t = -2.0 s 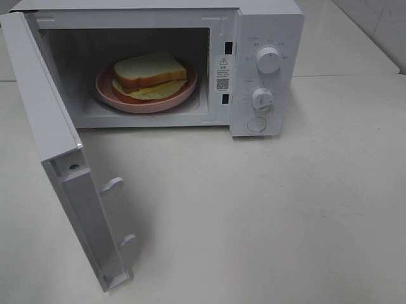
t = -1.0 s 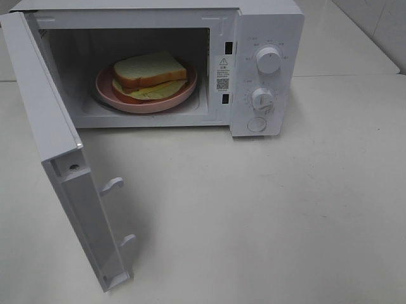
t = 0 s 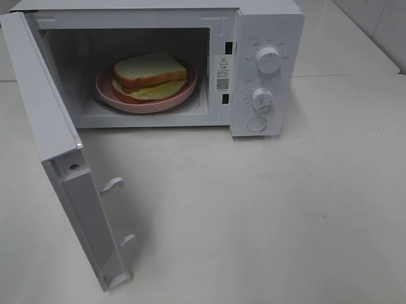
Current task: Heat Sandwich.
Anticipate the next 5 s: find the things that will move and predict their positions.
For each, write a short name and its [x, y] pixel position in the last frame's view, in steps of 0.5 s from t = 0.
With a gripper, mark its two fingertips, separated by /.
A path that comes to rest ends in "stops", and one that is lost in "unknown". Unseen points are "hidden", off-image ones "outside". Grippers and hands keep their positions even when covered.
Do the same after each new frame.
white microwave door: [62, 139] [62, 139] [62, 139] [62, 139] [62, 139] [62, 139] [62, 139] [62, 139] [65, 138] [112, 110] [129, 81]
left gripper: outside outside outside outside outside outside outside outside [22, 94]/[26, 99] [68, 101]/[73, 105] [115, 94]/[120, 98]

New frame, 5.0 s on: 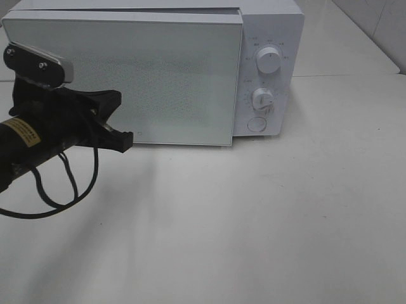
left gripper: [115, 94]/[120, 98] [153, 77]/[158, 79] [176, 60]/[181, 61] [196, 52]/[202, 54] [216, 45]/[222, 47] [225, 41]/[230, 43] [224, 44]/[230, 46] [218, 54]/[223, 56] [217, 82]/[222, 84] [207, 108]/[212, 111] [160, 134]/[164, 135]

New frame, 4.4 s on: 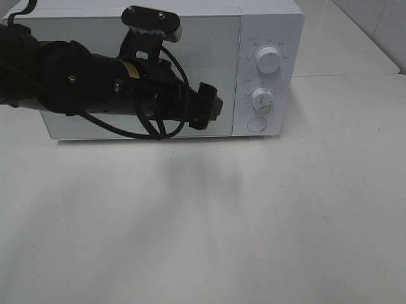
left gripper: [217, 103]/[221, 106] [169, 129]/[174, 130] [121, 154]/[126, 154] [67, 171]/[73, 169] outside outside outside outside outside outside outside

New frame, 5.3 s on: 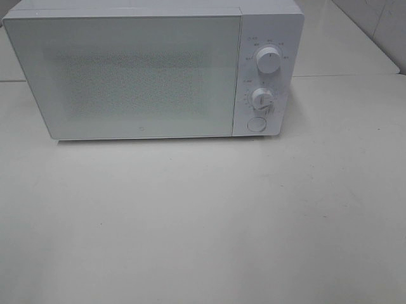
right gripper: outside outside outside outside [372, 52]/[402, 43] [332, 63]/[363, 58] [293, 74]/[324, 73] [267, 91]/[297, 92] [264, 114]/[293, 115] [252, 105]/[282, 106] [247, 99]/[275, 100]

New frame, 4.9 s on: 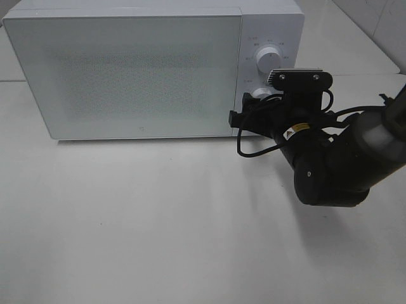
right gripper: [246, 99]/[276, 100] [251, 98]/[273, 99] [252, 98]/[271, 99] [253, 96]/[271, 101] [257, 91]/[268, 106] [261, 89]/[263, 108] [263, 89]/[261, 109] [264, 89]/[260, 109] [264, 89]/[260, 109] [264, 88]/[260, 113] [261, 91]/[263, 121]

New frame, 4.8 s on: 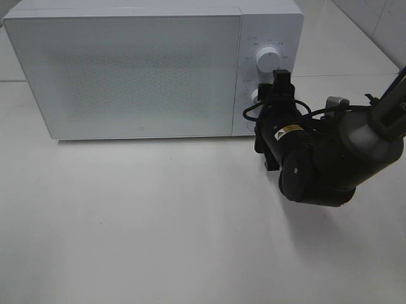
right gripper: [264, 87]/[261, 117] [258, 98]/[267, 127] [251, 109]/[274, 138] [242, 147]/[270, 151] [258, 205]/[283, 200] [303, 236]/[332, 228] outside outside outside outside outside

